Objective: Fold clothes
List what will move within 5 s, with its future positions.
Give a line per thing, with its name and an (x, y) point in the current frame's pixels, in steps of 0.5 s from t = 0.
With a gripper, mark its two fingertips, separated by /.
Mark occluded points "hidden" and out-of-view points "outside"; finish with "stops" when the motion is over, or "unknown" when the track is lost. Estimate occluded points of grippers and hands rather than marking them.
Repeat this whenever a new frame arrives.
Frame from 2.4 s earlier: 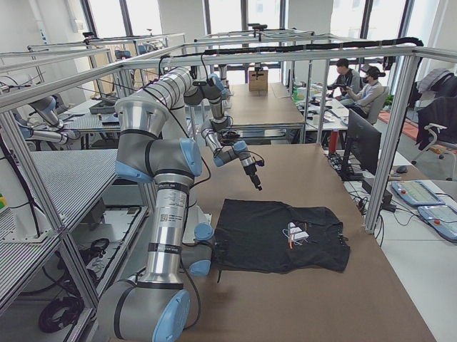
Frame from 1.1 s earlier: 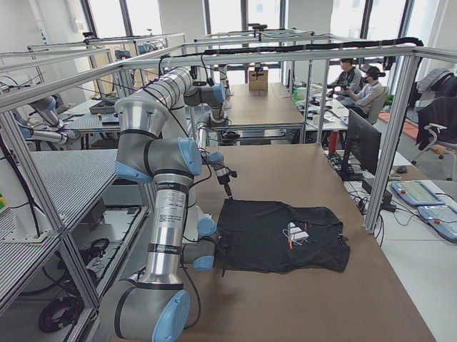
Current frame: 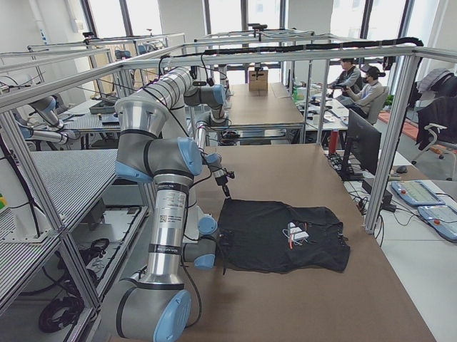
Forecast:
black T-shirt: (279, 237) (280, 233) (278, 230) (269, 229) (267, 229) (274, 230) (281, 232) (286, 232) (288, 232) stops
left gripper: (227, 268)/(228, 266) (230, 253)/(231, 251) (233, 243)/(234, 241) (237, 241)/(238, 240) (245, 241)/(246, 239) (259, 241)/(260, 239) (273, 241)/(273, 239) (286, 243)/(287, 241) (298, 249)/(299, 247) (311, 254)/(312, 253) (314, 253)/(315, 251)
right gripper: (228, 199)/(231, 199) (228, 190)/(230, 190) (227, 182)/(229, 182) (227, 175)/(229, 175) (233, 172)/(235, 172) (247, 172)/(249, 171) (261, 172)/(263, 171) (273, 173)/(275, 172) (281, 177)/(283, 175) (289, 180)/(291, 179) (292, 183)/(295, 181)

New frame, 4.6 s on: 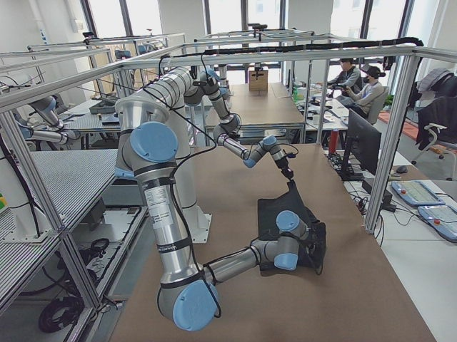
black T-shirt: (291, 232) (291, 235) (292, 237) (293, 239) (293, 239) (293, 239) (293, 239) (293, 239) (293, 239) (293, 239) (279, 237)
left gripper: (314, 256)/(315, 254) (314, 253)/(315, 249) (313, 249)/(314, 245) (308, 249)/(309, 243) (296, 254)/(297, 248) (287, 261)/(288, 255) (279, 268)/(280, 263) (271, 272)/(272, 267) (268, 270)/(269, 267) (265, 269)/(266, 267) (250, 256)/(251, 255)
right gripper: (291, 181)/(293, 180) (292, 183)/(295, 182) (294, 186)/(298, 184) (295, 187)/(300, 186) (294, 185)/(302, 185) stops

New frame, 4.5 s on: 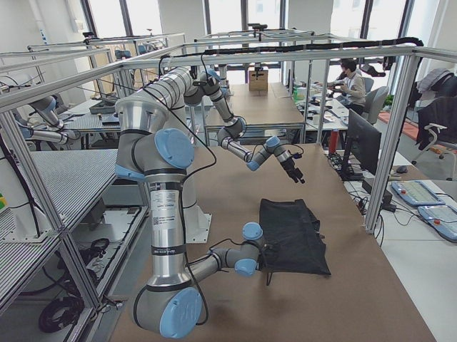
black T-shirt: (293, 239) (278, 237) (264, 236) (258, 236) (257, 236) (257, 236) (257, 236) (257, 236) (260, 235) (266, 233) (272, 231)
left gripper: (265, 269)/(266, 267) (250, 256)/(251, 255) (235, 244)/(236, 243) (229, 243)/(231, 240) (232, 245)/(235, 241) (238, 245)/(241, 242) (243, 245)/(247, 243) (245, 246)/(247, 244) stops
right gripper: (297, 183)/(304, 182) (297, 183)/(304, 182) (296, 183)/(304, 182) (295, 183)/(303, 183) (288, 187)/(294, 187) (277, 193)/(281, 192) (267, 198)/(269, 197) (263, 198)/(266, 197) (268, 198)/(271, 196) (276, 197)/(279, 196) (286, 198)/(289, 196)

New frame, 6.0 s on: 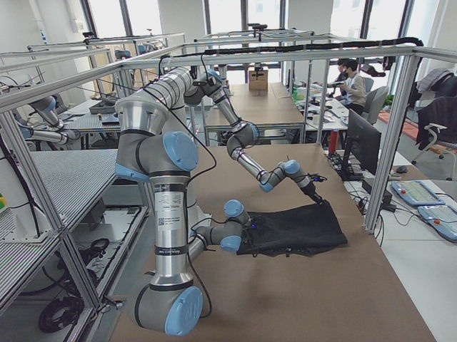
left gripper: (247, 248)/(249, 247) (254, 243)/(258, 242) (263, 238)/(268, 236) (284, 236)/(289, 234) (293, 239)/(298, 237) (301, 245)/(306, 242) (310, 255)/(314, 252) (319, 265)/(322, 263) (327, 272)/(330, 270) (333, 267)/(337, 264) (325, 254)/(330, 251)
right gripper: (320, 204)/(323, 202) (322, 199)/(325, 197) (322, 193)/(325, 191) (306, 183)/(308, 181) stops

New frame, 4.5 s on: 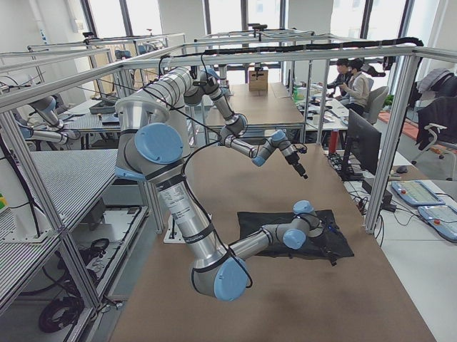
left gripper: (333, 266)/(337, 264) (325, 254)/(330, 251) (314, 261)/(318, 259) (303, 268)/(306, 267) (303, 272)/(306, 271) (296, 268)/(299, 267) (288, 264)/(292, 262) (281, 261)/(285, 258) (279, 265)/(283, 263) (278, 271)/(281, 270) (273, 268)/(277, 267)

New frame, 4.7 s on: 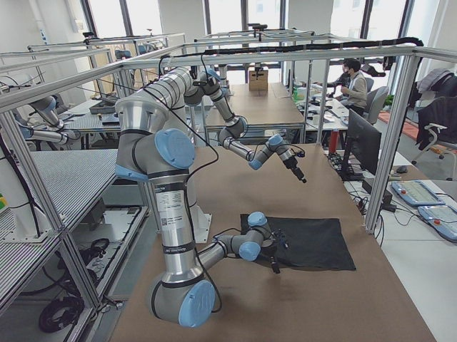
left gripper: (277, 274)/(280, 273) (269, 262)/(274, 261) (260, 255)/(267, 253) (249, 256)/(256, 255) (244, 256)/(249, 255) (244, 255)/(248, 254) (245, 254)/(247, 253) stops
right gripper: (304, 183)/(307, 182) (304, 183)/(307, 182) (304, 183)/(307, 182) (305, 183)/(308, 182) (305, 183)/(308, 182) (305, 183)/(308, 182) (306, 183)/(308, 182) (304, 184)/(307, 182) (293, 187)/(298, 186) (280, 191)/(287, 191) (265, 197)/(271, 196)

